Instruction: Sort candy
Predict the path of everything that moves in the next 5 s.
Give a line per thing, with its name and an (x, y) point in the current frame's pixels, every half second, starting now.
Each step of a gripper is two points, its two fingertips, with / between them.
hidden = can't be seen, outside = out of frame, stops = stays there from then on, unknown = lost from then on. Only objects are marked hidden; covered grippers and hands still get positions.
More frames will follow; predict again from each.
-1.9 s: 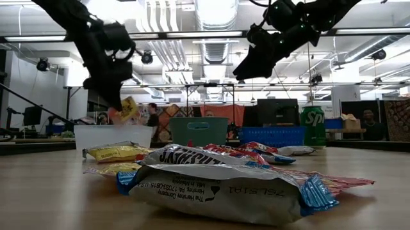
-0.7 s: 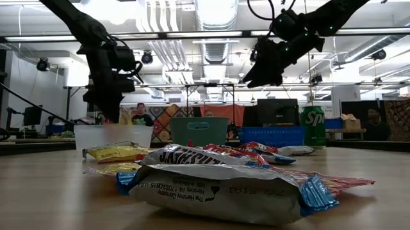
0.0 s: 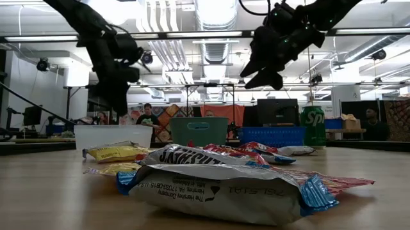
red candy packet: (258, 148) (258, 148) (258, 148) (258, 148) (258, 148) (255, 149) (250, 126) (266, 110) hidden hidden hidden
robot's left gripper: (122, 114)/(125, 113) (139, 102)/(139, 100) (150, 97)/(148, 95) (150, 90)/(149, 88) (150, 80)/(149, 77) (153, 77)/(152, 74) (155, 76)/(154, 73) (156, 79)/(156, 76) (156, 80)/(156, 77) (144, 87)/(144, 84) (120, 102)/(116, 96)
robot's right gripper: (242, 75)/(246, 85) (249, 76)/(254, 89) (264, 95)/(274, 105) (254, 114)/(267, 122) (252, 138)/(264, 141) (258, 149)/(262, 149) (255, 127)/(255, 127) (269, 99)/(269, 99) (274, 111)/(276, 111) (263, 99)/(267, 99) (256, 90)/(259, 91)

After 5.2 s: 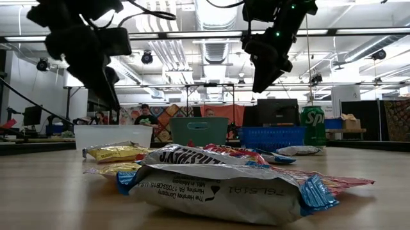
silver wrapped candy bar: (108, 149) (106, 149) (97, 151) (97, 151) (130, 103) (182, 67) (193, 68) (200, 69) (200, 69) (204, 75) (215, 88)
yellow and pink candy packet: (118, 154) (118, 154) (116, 154) (101, 155) stops
robot's left gripper: (117, 110)/(112, 105) (114, 136)/(112, 135) (106, 156)/(104, 157) (100, 155)/(99, 156) (138, 105)/(137, 105) (185, 69)/(186, 69) (203, 69)/(204, 69) (204, 67)/(206, 67) (204, 65)/(206, 65) (197, 69)/(200, 69) (175, 83)/(179, 84)
robot's right gripper: (256, 90)/(259, 91) (256, 90)/(259, 91) (256, 90)/(259, 91) (255, 90)/(259, 91) (239, 85)/(241, 87) (204, 46)/(205, 53) (199, 53)/(202, 60) (199, 54)/(202, 60) (200, 56)/(201, 57) (203, 62)/(204, 62) (213, 83)/(213, 83)

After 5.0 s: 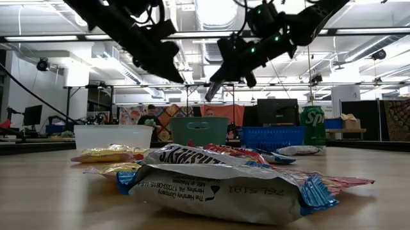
yellow candy packet: (124, 152) (124, 152) (124, 152) (123, 152) (122, 152) (121, 150) (126, 125) (118, 109) (101, 117) hidden hidden
robot's left gripper: (177, 82)/(181, 83) (151, 90)/(151, 89) (123, 112)/(120, 110) (118, 132)/(115, 132) (119, 145)/(117, 147) (116, 150)/(116, 151) (119, 129)/(119, 129) (117, 83)/(117, 83) (94, 112)/(94, 112) (94, 114)/(97, 115) (106, 106)/(111, 108)
robot's right gripper: (213, 81)/(214, 81) (200, 100)/(205, 102) (207, 89)/(212, 93) (216, 78)/(220, 82) (216, 77)/(219, 82) (216, 78)/(219, 82) (218, 80)/(221, 84) (218, 80)/(221, 84) (218, 80)/(221, 84) (218, 80)/(221, 85) (228, 88)/(232, 93)

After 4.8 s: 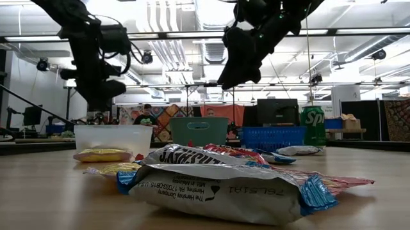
silver wrapped candy bar: (298, 151) (298, 151) (298, 151) (298, 151) (298, 151) (291, 146) (269, 147) (275, 150) (278, 151) (277, 151) (272, 151)
robot's left gripper: (97, 108)/(103, 111) (129, 98)/(133, 99) (146, 86)/(150, 86) (148, 85)/(151, 85) (149, 84)/(152, 84) (150, 84)/(153, 84) (154, 81)/(156, 80) (152, 80)/(153, 77) (148, 83)/(149, 80) (152, 81)/(154, 78) (154, 80)/(155, 77)
robot's right gripper: (221, 83)/(225, 87) (262, 103)/(265, 108) (312, 117)/(307, 119) (300, 138)/(295, 137) (303, 157)/(300, 155) (294, 143)/(293, 143) (267, 126)/(267, 126) (258, 122)/(258, 122) (265, 121)/(265, 121) (272, 137)/(270, 138) (276, 156)/(274, 155)

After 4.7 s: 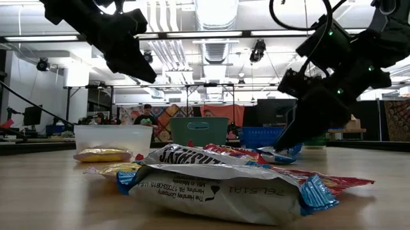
yellow and pink candy packet: (104, 156) (104, 156) (104, 156) (104, 156) (104, 156) (104, 156) (104, 156) (103, 155) (102, 155) (102, 151) (103, 135)
silver wrapped candy bar: (276, 151) (269, 151) (261, 138) (240, 108) (216, 91) hidden hidden hidden hidden hidden hidden
robot's left gripper: (153, 81)/(154, 77) (154, 80)/(155, 77) (154, 80)/(155, 77) (155, 79)/(156, 76) (154, 79)/(155, 76) (146, 87)/(147, 85) (116, 105)/(114, 100) (104, 108)/(102, 103) (102, 146)/(100, 147) (96, 158)/(94, 160) (107, 119)/(107, 119)
robot's right gripper: (275, 147)/(273, 147) (276, 156)/(275, 156) (275, 149)/(275, 149) (242, 94)/(242, 94) (219, 101)/(219, 101) (207, 110)/(210, 110) (215, 93)/(217, 93) (226, 86)/(228, 87) (233, 85)/(235, 86) (233, 85)/(234, 86) (234, 78)/(235, 80)

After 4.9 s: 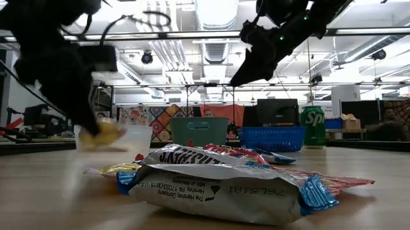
yellow and pink candy packet: (102, 135) (107, 135) (112, 136) (116, 136) hidden hidden hidden hidden hidden hidden hidden
robot's left gripper: (99, 134)/(98, 134) (133, 81)/(134, 81) (112, 119)/(113, 119) (111, 126)/(115, 127) (131, 107)/(136, 107) (147, 98)/(150, 98) stops
robot's right gripper: (233, 81)/(234, 83) (235, 74)/(236, 77) (235, 74)/(236, 78) (240, 80)/(242, 83) (251, 80)/(254, 86) (283, 96)/(286, 101) (353, 102)/(356, 104) outside outside outside outside

